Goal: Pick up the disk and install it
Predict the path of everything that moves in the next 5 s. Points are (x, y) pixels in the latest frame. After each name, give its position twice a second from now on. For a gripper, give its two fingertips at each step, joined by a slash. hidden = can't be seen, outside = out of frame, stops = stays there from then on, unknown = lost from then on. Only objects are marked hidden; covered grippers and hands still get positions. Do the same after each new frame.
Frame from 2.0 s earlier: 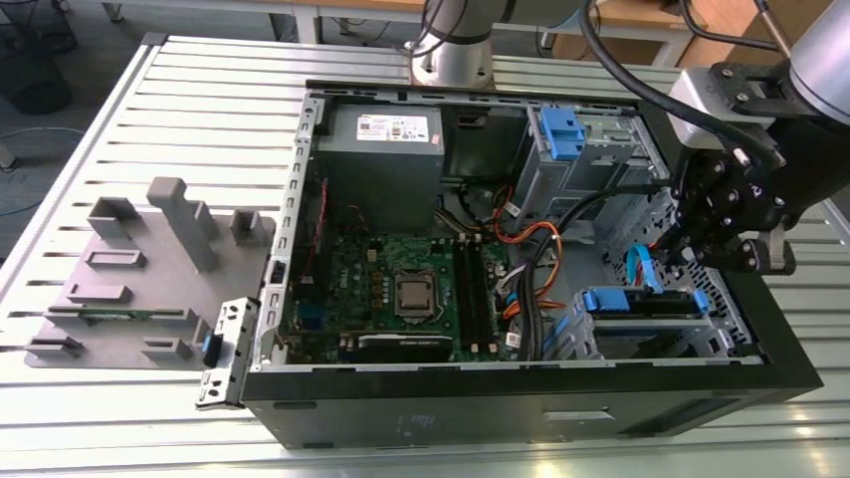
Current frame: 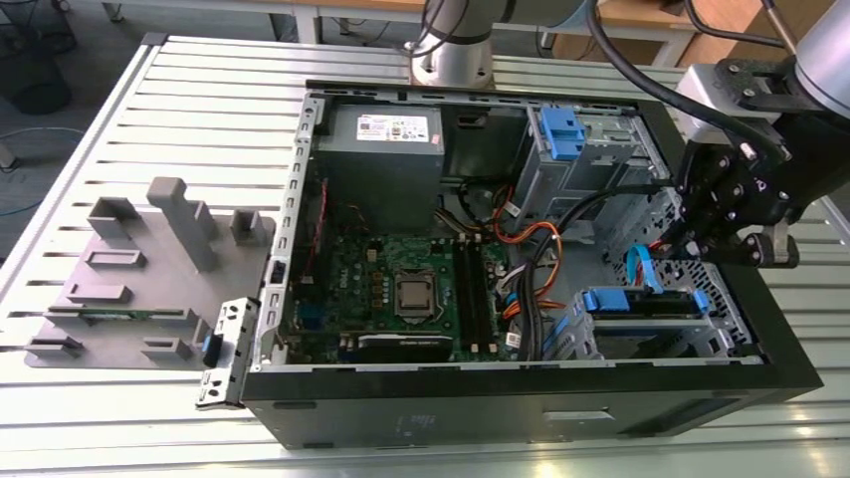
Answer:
black robot gripper: (655, 246)/(657, 254) (656, 242)/(659, 256) (660, 232)/(665, 264) (663, 228)/(669, 264) (667, 226)/(672, 263) (673, 226)/(679, 262) (675, 227)/(681, 263) (676, 227)/(681, 263) (676, 227)/(681, 263) (675, 237)/(679, 255) (675, 242)/(677, 252)

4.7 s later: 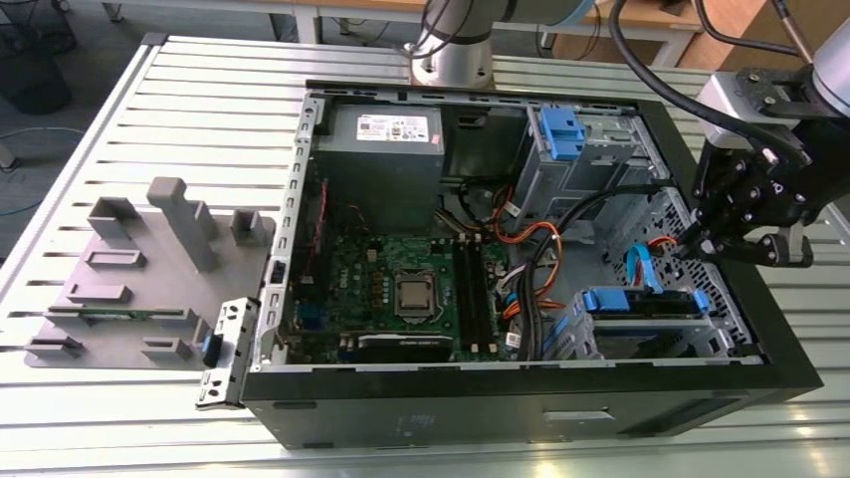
orange and red power cable: (655, 254) (655, 254) (654, 254) (653, 254) (653, 257) (653, 260) (654, 263) (655, 266) stops
black robot gripper: (675, 242)/(677, 252) (675, 243)/(677, 251) (673, 243)/(676, 251) (671, 243)/(673, 251) (672, 250)/(674, 258) (673, 257)/(675, 265) (674, 263)/(677, 271) (676, 268)/(679, 276) (678, 274)/(680, 282) (678, 279)/(681, 286) (678, 281)/(680, 289)

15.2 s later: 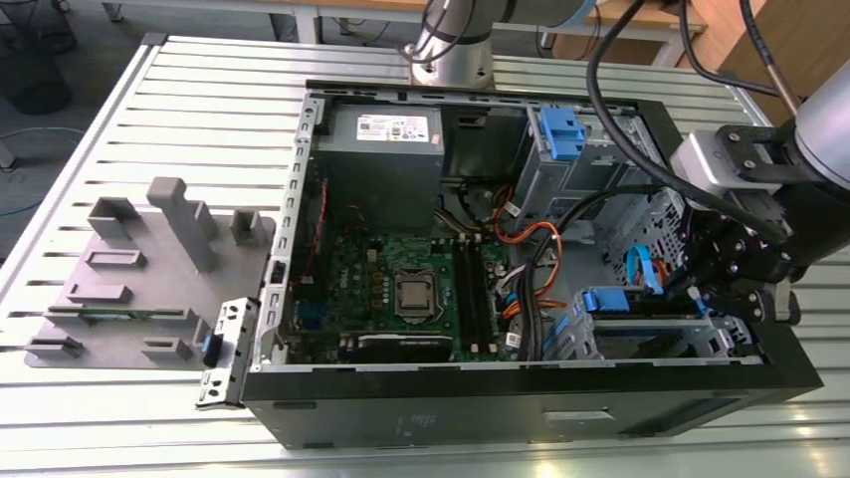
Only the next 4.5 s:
black robot gripper: (660, 285)/(663, 293) (660, 286)/(663, 294) (660, 286)/(663, 294) (660, 287)/(663, 295) (664, 280)/(667, 294) (669, 273)/(673, 291) (674, 268)/(678, 287) stops

